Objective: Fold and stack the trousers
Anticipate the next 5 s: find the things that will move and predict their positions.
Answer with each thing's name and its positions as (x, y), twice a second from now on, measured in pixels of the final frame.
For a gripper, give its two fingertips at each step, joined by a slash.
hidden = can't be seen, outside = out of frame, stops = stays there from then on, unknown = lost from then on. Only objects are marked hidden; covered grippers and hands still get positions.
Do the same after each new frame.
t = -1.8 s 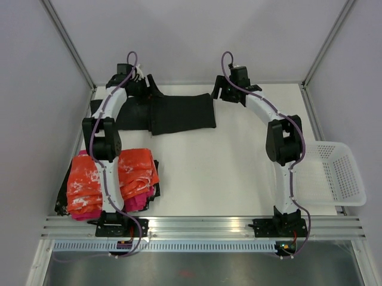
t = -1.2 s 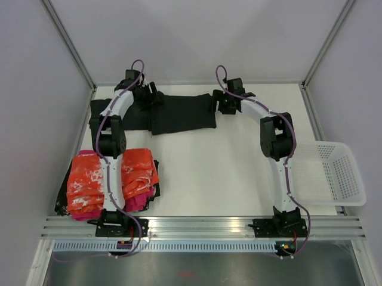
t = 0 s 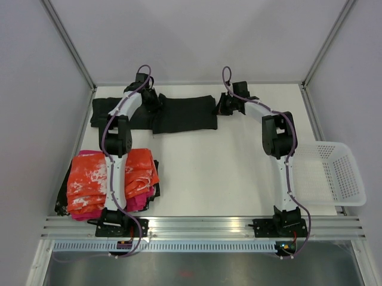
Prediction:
black trousers: (156, 114) (175, 113) (194, 113) (205, 111) (213, 109) (221, 106) (203, 112) (185, 118) (182, 119) (183, 118) (180, 120)
robot's left gripper: (162, 110)/(162, 110) (158, 107)/(171, 101) (130, 113)/(143, 105) (134, 119)/(141, 115) (158, 118)/(159, 117) (176, 125)/(177, 125) (173, 126)/(174, 126) (158, 123)/(159, 123) (136, 123)/(145, 114) (140, 109)/(149, 100) (149, 115)/(160, 106)
robot's right gripper: (214, 113)/(214, 113) (255, 109)/(255, 109) (256, 110)/(256, 110) (257, 107)/(257, 107) (270, 88)/(270, 88) (253, 69)/(253, 69) (185, 80)/(185, 80) (167, 105)/(167, 105) (150, 106)/(161, 107) (193, 89)/(198, 89) (167, 134)/(169, 133)

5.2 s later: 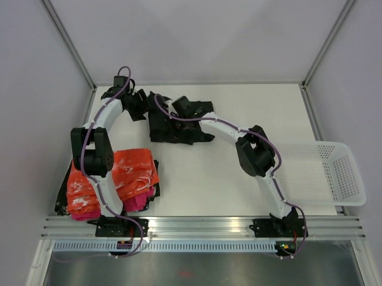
robot's left gripper: (146, 118)/(156, 112) (151, 119)/(151, 119) (165, 97)/(165, 97) (163, 97)/(163, 97) (161, 102)/(161, 102) (160, 103)/(160, 103) (159, 102)/(159, 102) (158, 102)/(158, 102) (157, 100)/(157, 100) (157, 119)/(157, 119) (140, 130)/(152, 122)
robot's right gripper: (170, 138)/(171, 137) (200, 109)/(202, 109) (200, 132)/(208, 130) (187, 145)/(197, 139) (184, 136)/(192, 135) (187, 144)/(194, 143) (187, 143)/(192, 143) (191, 141)/(191, 141) (208, 133)/(208, 133) (213, 136)/(213, 136) (200, 127)/(211, 125)

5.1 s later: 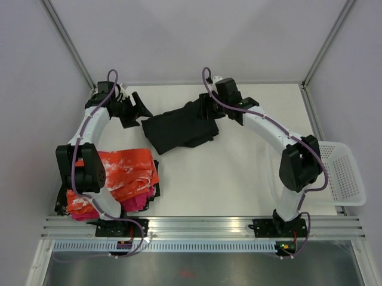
robot's left gripper: (141, 124)/(152, 116) (149, 134)/(157, 128) (143, 131)/(154, 125) (144, 136)/(155, 129) (152, 117)/(152, 117) (157, 103)/(157, 103) (149, 110)/(159, 107) (149, 107)/(160, 103) (154, 129)/(161, 126) (155, 130)/(156, 130) (154, 129)/(155, 129)
robot's right gripper: (197, 116)/(208, 114) (199, 118)/(212, 117) (203, 123)/(210, 123) (206, 130)/(213, 131) (206, 131)/(213, 132) (206, 131)/(213, 132) (206, 118)/(216, 118) (200, 105)/(209, 105) (202, 110)/(209, 108) (207, 108)/(207, 108) (214, 102)/(220, 101)

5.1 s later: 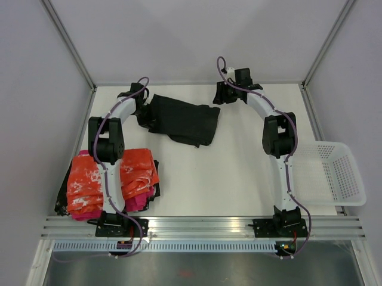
black trousers: (184, 120) (184, 120) (187, 120) (194, 123) (198, 128) (198, 129) (198, 129) (199, 129) (198, 126) (198, 119) (193, 113)
robot's left gripper: (154, 128)/(155, 128) (152, 121)/(154, 120) (148, 111)/(158, 108) (178, 122)/(190, 119) (183, 150)/(191, 147) (185, 149)/(185, 149) (183, 148)/(183, 148) (173, 125)/(188, 124) (171, 106)/(185, 103) (166, 117)/(180, 114) (152, 122)/(166, 117)
robot's right gripper: (213, 103)/(220, 101) (214, 114)/(220, 112) (219, 118)/(219, 118) (226, 135)/(226, 135) (218, 150)/(218, 150) (220, 150)/(220, 150) (226, 148)/(226, 148) (219, 132)/(227, 131) (214, 161)/(219, 160) (230, 133)/(234, 133) (222, 101)/(226, 102)

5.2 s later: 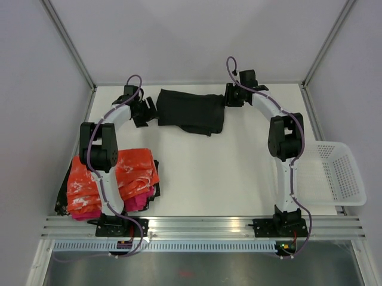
black trousers: (192, 111) (192, 111) (190, 111) (188, 110) (185, 111) (181, 111) (180, 110) stops
robot's left gripper: (149, 125)/(161, 118) (160, 120)/(168, 116) (157, 107)/(157, 107) (157, 108)/(157, 108) (154, 116)/(154, 116) (152, 110)/(152, 110) (149, 110)/(149, 110) (149, 114)/(149, 114) (145, 125)/(151, 121) (135, 115)/(149, 108) (142, 118)/(153, 110)
robot's right gripper: (222, 105)/(228, 106) (218, 120)/(224, 120) (206, 123)/(213, 124) (211, 123)/(218, 124) (225, 115)/(232, 116) (198, 132)/(207, 132) (197, 131)/(202, 132) (205, 127)/(205, 127) (227, 118)/(227, 118) (206, 101)/(219, 103) (200, 106)/(212, 109)

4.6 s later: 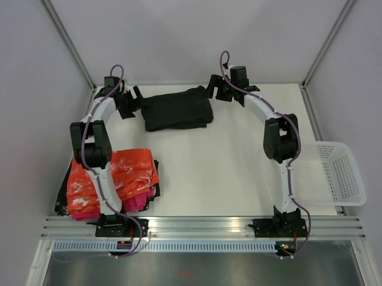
black trousers: (178, 110) (178, 110) (177, 110) (170, 95) (140, 114) (114, 156) (103, 152) (75, 119) (86, 141) (99, 163) (101, 162)
robot's left gripper: (136, 115)/(150, 108) (145, 116)/(155, 107) (155, 111)/(155, 111) (147, 92)/(147, 92) (108, 100)/(108, 100) (81, 152)/(81, 152) (76, 149)/(76, 149) (48, 107)/(48, 107) (40, 123)/(40, 123) (68, 150)/(68, 150) (76, 152)/(78, 149)
robot's right gripper: (203, 96)/(216, 98) (198, 106)/(209, 109) (200, 110)/(200, 110) (197, 98)/(197, 98) (175, 100)/(175, 100) (144, 156)/(144, 156) (132, 154)/(132, 154) (99, 123)/(99, 123) (94, 163)/(94, 163) (132, 168)/(132, 168) (140, 166)/(142, 165)

